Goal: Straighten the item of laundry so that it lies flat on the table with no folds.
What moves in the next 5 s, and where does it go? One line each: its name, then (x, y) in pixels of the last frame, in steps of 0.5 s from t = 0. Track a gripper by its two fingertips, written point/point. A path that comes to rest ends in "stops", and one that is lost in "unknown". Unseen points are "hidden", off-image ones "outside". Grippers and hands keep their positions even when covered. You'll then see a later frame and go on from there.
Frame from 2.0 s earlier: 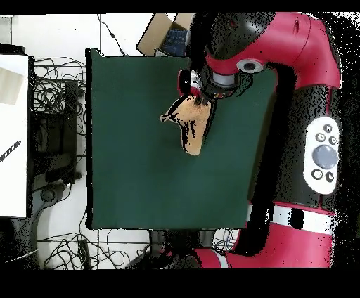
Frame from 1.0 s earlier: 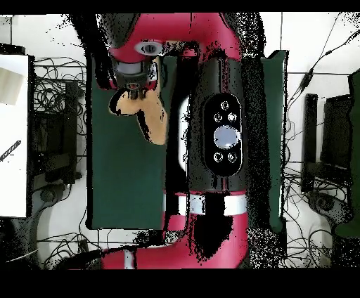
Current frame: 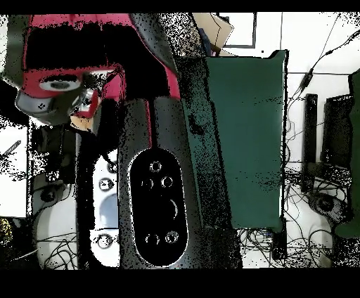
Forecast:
tan towel: (92, 105) (111, 109) (118, 112) (118, 113) (115, 118) (114, 115) (112, 120) (129, 125) (140, 128) (151, 130) (159, 136)
gripper: (85, 111)/(85, 111) (98, 101)/(98, 101) (106, 103)/(106, 103) (109, 109)/(109, 109) (107, 111)/(107, 111) (102, 111)/(102, 111) (105, 116)/(105, 116) (127, 129)/(127, 129) (137, 130)/(137, 130) (154, 131)/(154, 131) (161, 136)/(161, 136)

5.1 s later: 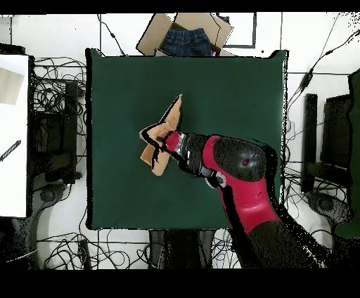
tan towel: (161, 138) (158, 141) (156, 141) (157, 145) (161, 148) (165, 150) (169, 146) (170, 146) (173, 142) (174, 141) (176, 144)
gripper: (160, 136)/(160, 136) (152, 149)/(152, 149) (147, 159)/(147, 159) (149, 167)/(149, 167) (155, 179)/(155, 179) (162, 182)/(162, 182) (172, 175)/(172, 175) (182, 164)/(182, 164) (188, 154)/(188, 154) (196, 153)/(196, 153) (209, 158)/(209, 158)

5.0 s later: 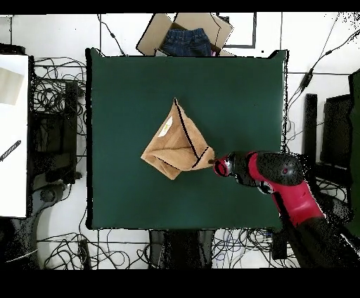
gripper: (209, 158)/(209, 158) (215, 163)/(215, 163) (211, 166)/(211, 166) (204, 170)/(211, 165) (203, 171)/(209, 166) (210, 171)/(215, 165) (221, 161)/(227, 154) (229, 152)/(237, 144) (228, 149)/(238, 143) (202, 136)/(214, 131) (193, 139)/(205, 135)

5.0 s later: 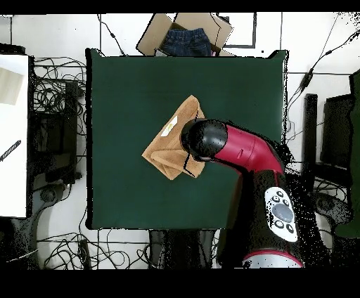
gripper: (193, 139)/(205, 135) (202, 142)/(213, 139) (200, 147)/(211, 144) (190, 148)/(201, 145) (190, 146)/(201, 143) (193, 147)/(204, 144) (192, 148)/(202, 145) (191, 149)/(201, 146) (188, 148)/(199, 145) (191, 148)/(194, 147) (190, 151)/(190, 151)

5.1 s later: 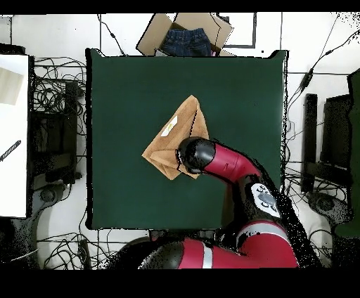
gripper: (189, 152)/(189, 152) (186, 153)/(186, 153) (173, 156)/(173, 156) (177, 150)/(177, 150) (184, 149)/(184, 149) (174, 154)/(174, 154) (171, 158)/(171, 158) (170, 157)/(170, 157) (169, 157)/(169, 157) (169, 156)/(171, 156) (167, 157)/(178, 154)

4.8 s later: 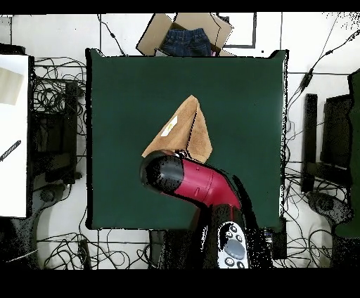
gripper: (166, 157)/(177, 154) (172, 159)/(184, 156) (179, 165)/(190, 163) (176, 170)/(187, 167) (176, 170)/(186, 168) (176, 170)/(186, 168) (175, 170)/(185, 167) (173, 168)/(183, 165) (172, 169)/(182, 166) (174, 168)/(184, 166) (182, 170)/(192, 168)

